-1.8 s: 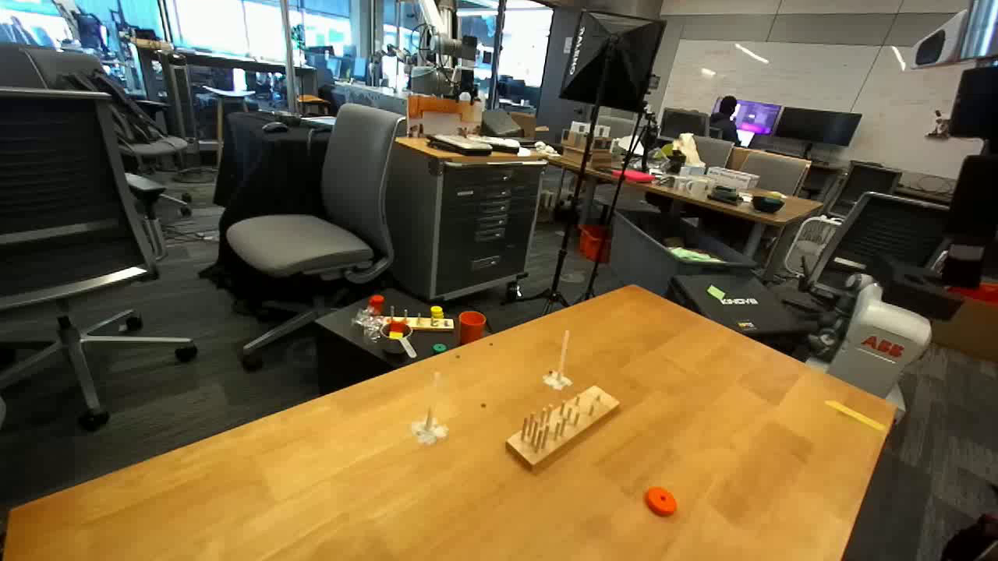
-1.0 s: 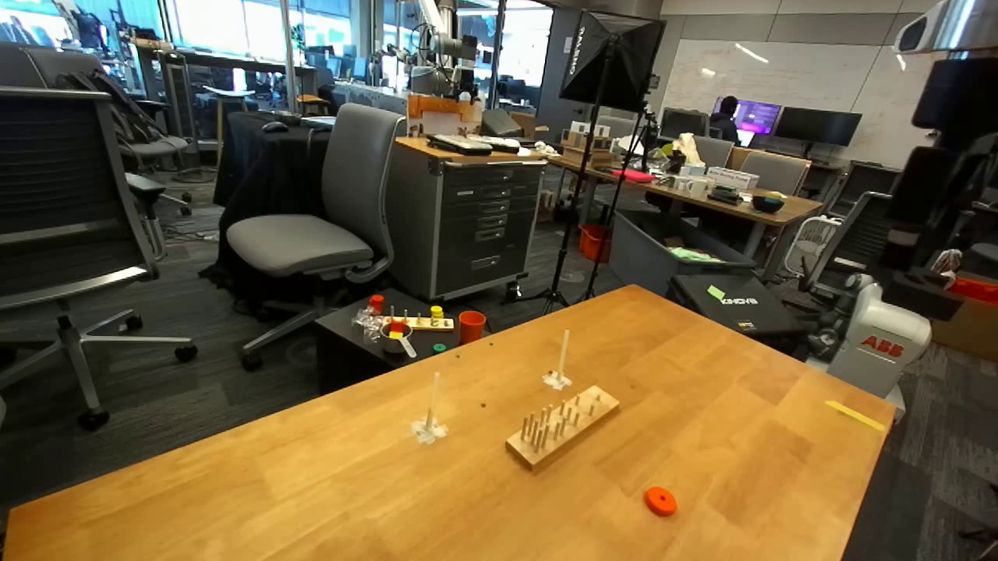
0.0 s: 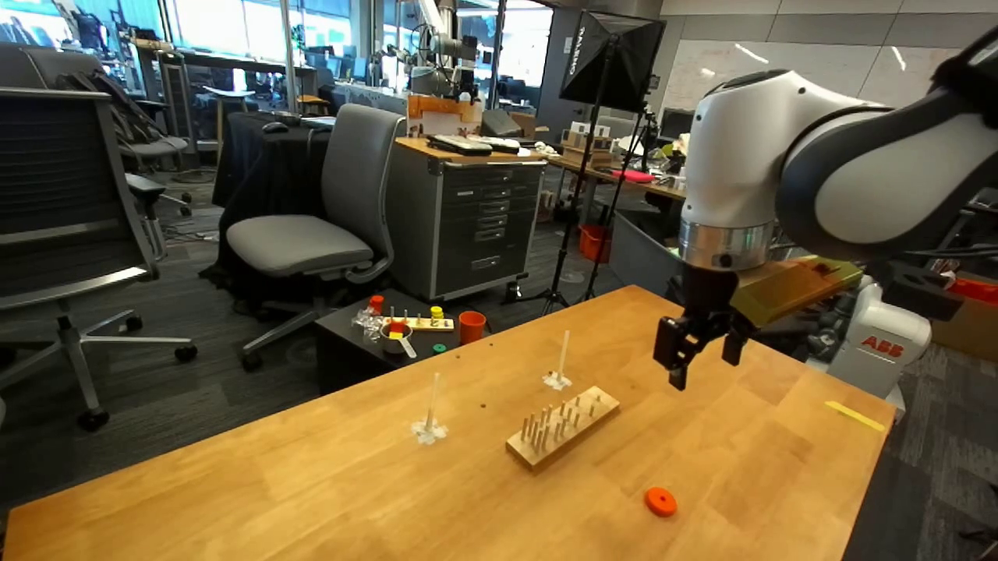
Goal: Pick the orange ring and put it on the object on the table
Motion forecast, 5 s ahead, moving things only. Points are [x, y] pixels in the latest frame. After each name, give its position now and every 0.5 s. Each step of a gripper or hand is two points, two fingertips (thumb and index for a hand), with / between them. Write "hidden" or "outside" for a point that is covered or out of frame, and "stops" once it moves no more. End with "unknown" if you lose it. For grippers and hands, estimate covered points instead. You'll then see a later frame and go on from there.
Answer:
gripper: [727, 362]/[678, 385] [689, 422]/[639, 452] [691, 428]/[642, 459] [690, 456]/[640, 486] [692, 486]/[640, 513] [695, 476]/[642, 497] [673, 484]/[621, 505] [667, 494]/[612, 510] [685, 511]/[625, 522] [696, 510]/[636, 521] [694, 502]/[635, 512]

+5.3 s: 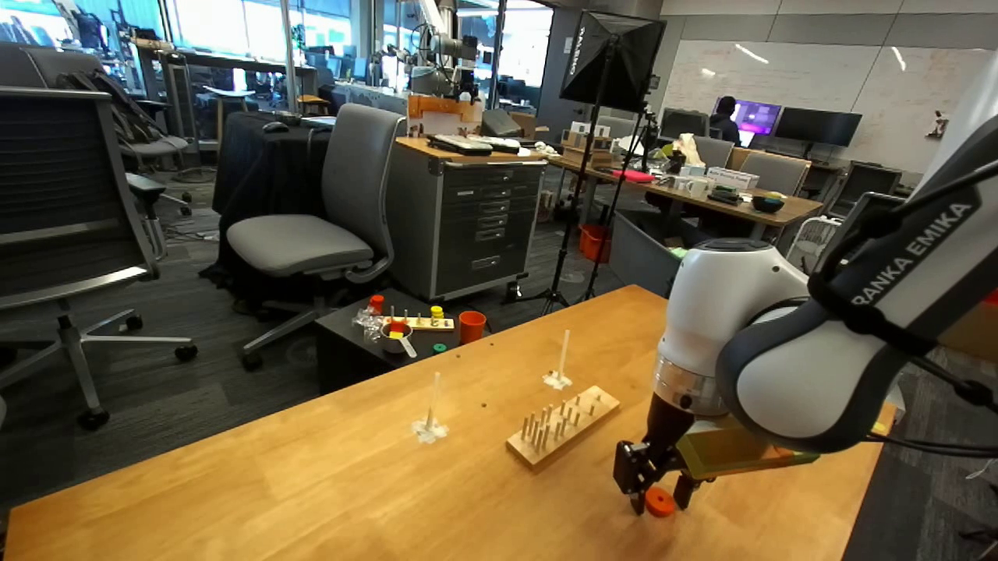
orange ring: [660, 502] [658, 500] [652, 476] [644, 451] [630, 419] [614, 397] [601, 397] [588, 399] stops
human hand: outside outside outside [995, 324]/[986, 337] [975, 333]/[955, 339] [947, 348]/[924, 351] [940, 346]/[912, 351] [951, 342]/[923, 347] [963, 341]/[934, 345] [973, 341]/[944, 345] [981, 338]/[952, 343]
gripper: [679, 503]/[637, 510] [668, 501]/[642, 505] [662, 491]/[636, 495] [655, 452]/[630, 457] [638, 410]/[614, 415] [625, 396]/[602, 401] [613, 398]/[591, 402] [594, 398]/[571, 402] [591, 401]/[568, 404] stops

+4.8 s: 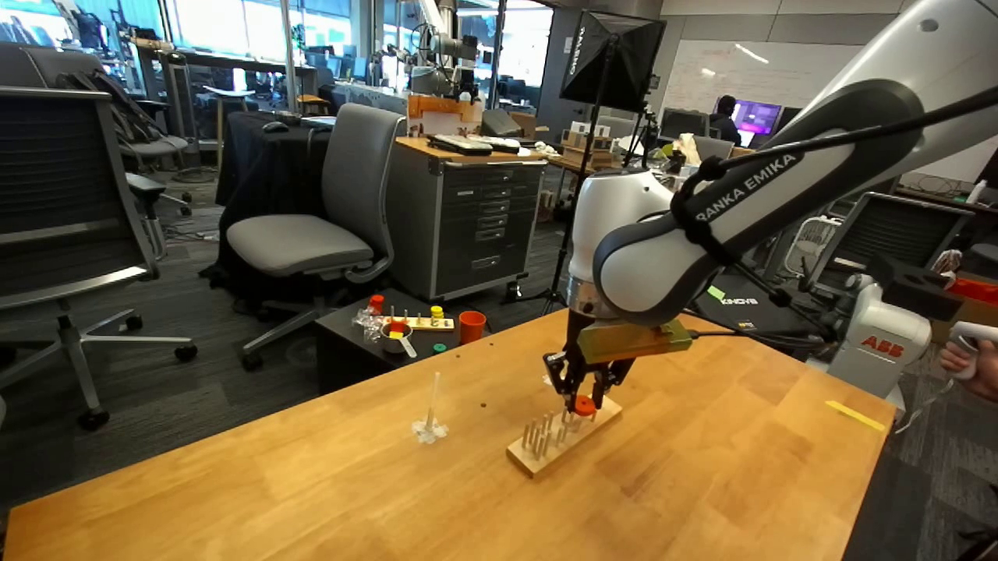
orange ring: [583, 405] [585, 399] [586, 393] [599, 404] stops
human hand: [979, 340]/[950, 344] [984, 336]/[957, 341] [989, 332]/[964, 338] [991, 338]/[965, 343] [990, 341]/[960, 347] [984, 346]/[953, 349] [977, 348]/[946, 350] [970, 349]/[939, 351] [966, 351]/[935, 353] [963, 359]/[933, 361] [959, 361]/[928, 364]
gripper: [595, 406]/[572, 410] [596, 405]/[573, 409] [598, 394]/[575, 398] [611, 406]/[587, 410] stops

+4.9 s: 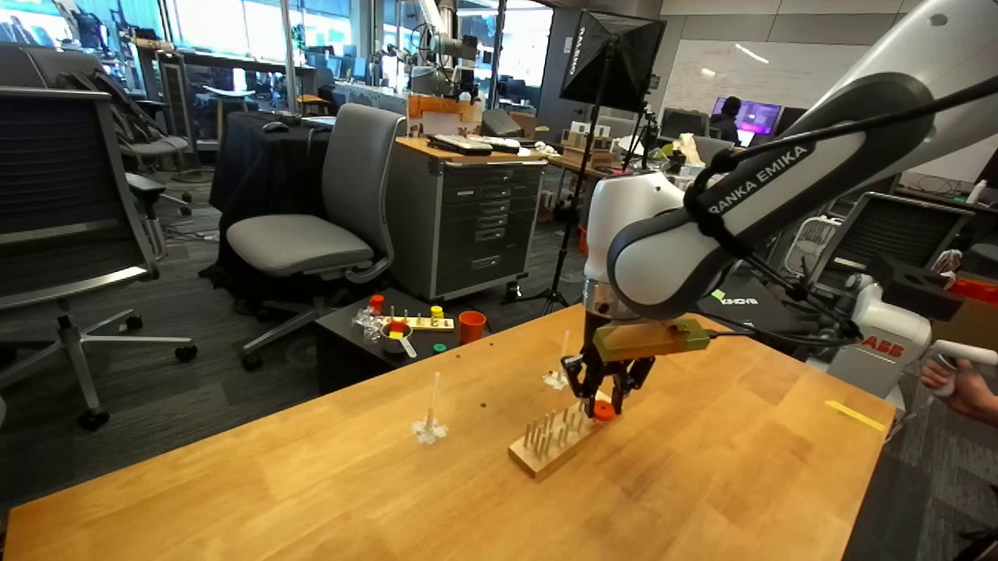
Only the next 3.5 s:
orange ring: [602, 410] [600, 408] [598, 409] [595, 421] [589, 422] [584, 422] stops
human hand: [959, 360]/[928, 363] [956, 366]/[925, 369] [953, 371]/[923, 374] [959, 368]/[927, 372] [972, 342]/[941, 346] [978, 305]/[954, 314] [983, 268]/[967, 282] [987, 243]/[976, 260]
gripper: [615, 411]/[591, 415] [612, 409]/[589, 413] [610, 408]/[587, 412] [607, 421]/[584, 425] [614, 421]/[575, 427] [601, 379]/[547, 386] [607, 301]/[551, 308] [627, 281]/[570, 292]

